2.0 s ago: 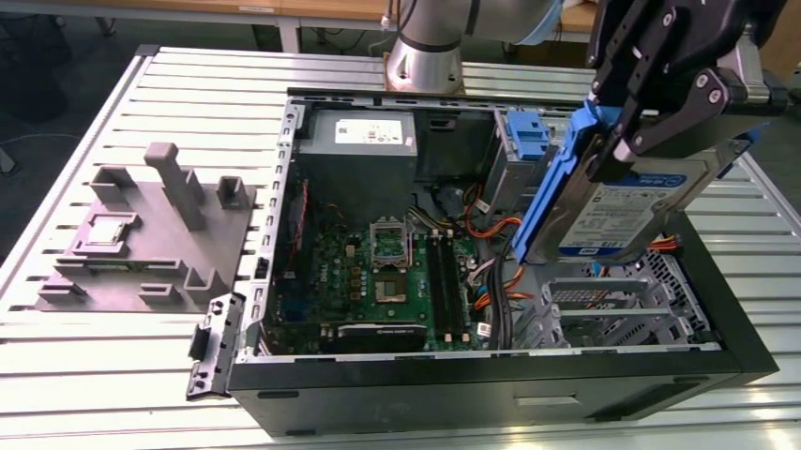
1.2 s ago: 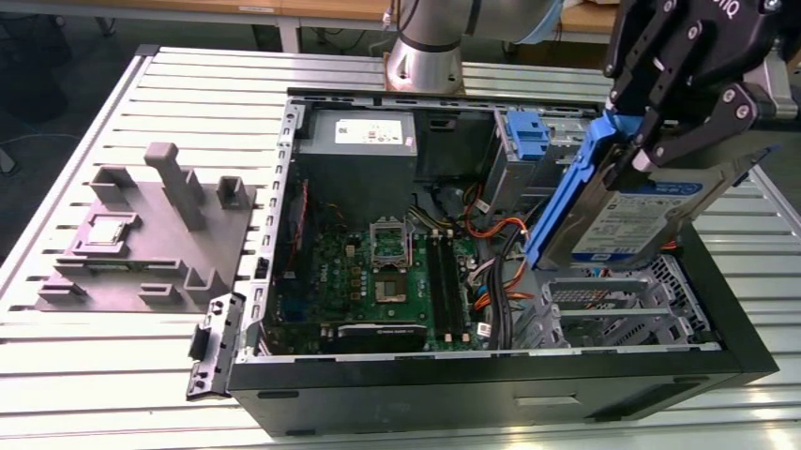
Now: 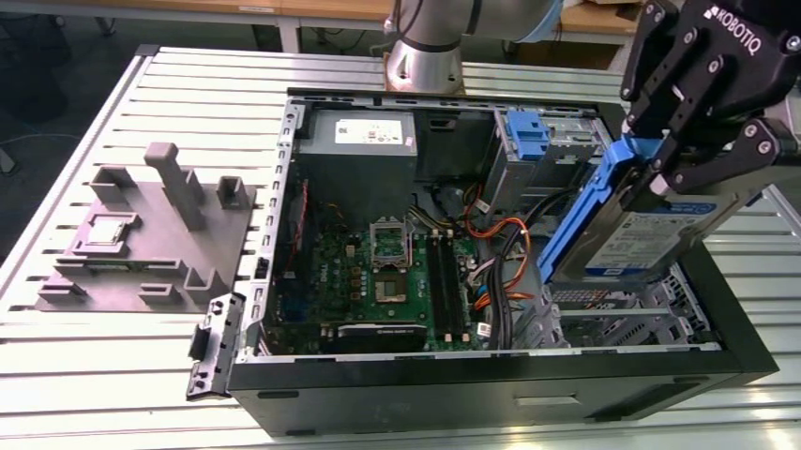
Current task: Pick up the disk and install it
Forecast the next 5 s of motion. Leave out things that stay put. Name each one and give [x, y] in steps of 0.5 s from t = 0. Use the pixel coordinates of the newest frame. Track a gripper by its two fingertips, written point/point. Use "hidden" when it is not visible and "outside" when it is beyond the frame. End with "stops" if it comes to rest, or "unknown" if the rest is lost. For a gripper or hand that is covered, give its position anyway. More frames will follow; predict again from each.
hard disk in blue caddy: [656, 220] [661, 226] [665, 231] [665, 234] [665, 238] [665, 242] [665, 247] [664, 249] [663, 252] [660, 254] [658, 256]
gripper: [620, 173]/[634, 202] [627, 179]/[641, 209] [632, 185]/[646, 214] [633, 189]/[648, 219] [634, 193]/[648, 223] [634, 199]/[648, 229] [632, 203]/[646, 233] [629, 208]/[642, 238] stops

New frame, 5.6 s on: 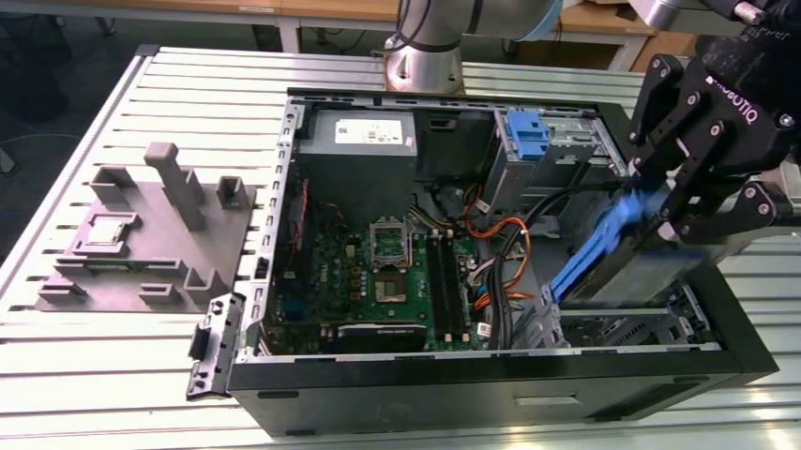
hard disk in blue caddy: [655, 259] [619, 289] [591, 312] stops
gripper: [627, 209]/[641, 240] [624, 208]/[641, 246] [618, 216]/[635, 253] [615, 229]/[625, 254] [614, 246]/[616, 251] [610, 254]/[610, 256] [605, 260]/[605, 262] [600, 265]/[601, 267] stops

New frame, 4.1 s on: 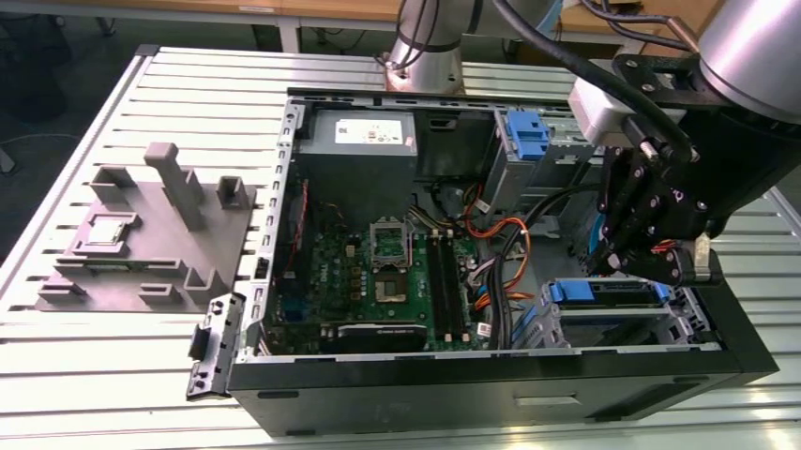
gripper: [599, 266]/[600, 268] [599, 266]/[600, 268] [600, 265]/[601, 267] [604, 261]/[604, 263] [604, 262]/[604, 263] [607, 262]/[608, 264] [615, 260]/[616, 262] [620, 256]/[621, 258] [623, 252]/[624, 254] stops

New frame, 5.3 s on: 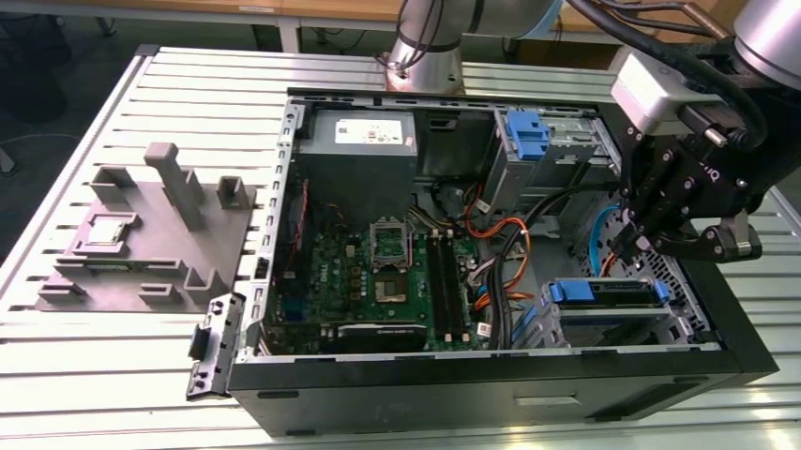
gripper: [624, 249]/[625, 251] [628, 249]/[629, 251] [638, 250]/[640, 252] [640, 252]/[641, 254] [639, 253]/[641, 255] [640, 253]/[641, 255] [645, 251]/[646, 252] [651, 245]/[652, 247] [656, 241]/[657, 242] stops

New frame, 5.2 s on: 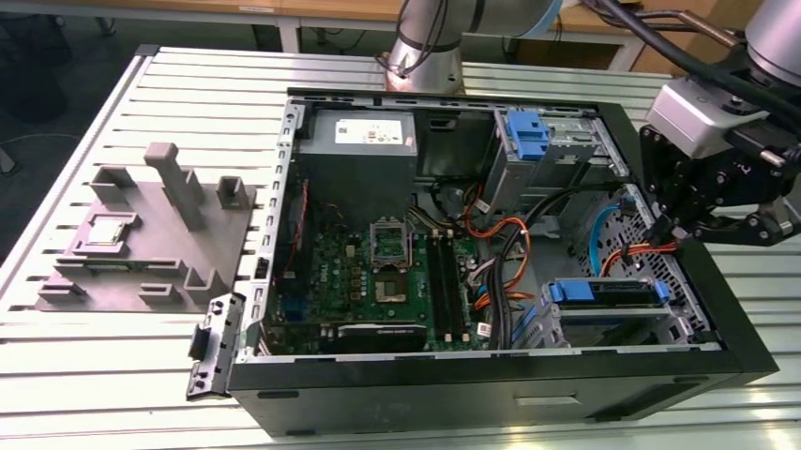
gripper: [658, 238]/[660, 240] [658, 237]/[660, 239] [667, 237]/[668, 239] [668, 233]/[669, 235] [668, 232]/[669, 233] [670, 232]/[671, 233] [674, 236]/[675, 237] [674, 235]/[676, 236] [677, 240]/[679, 241] stops

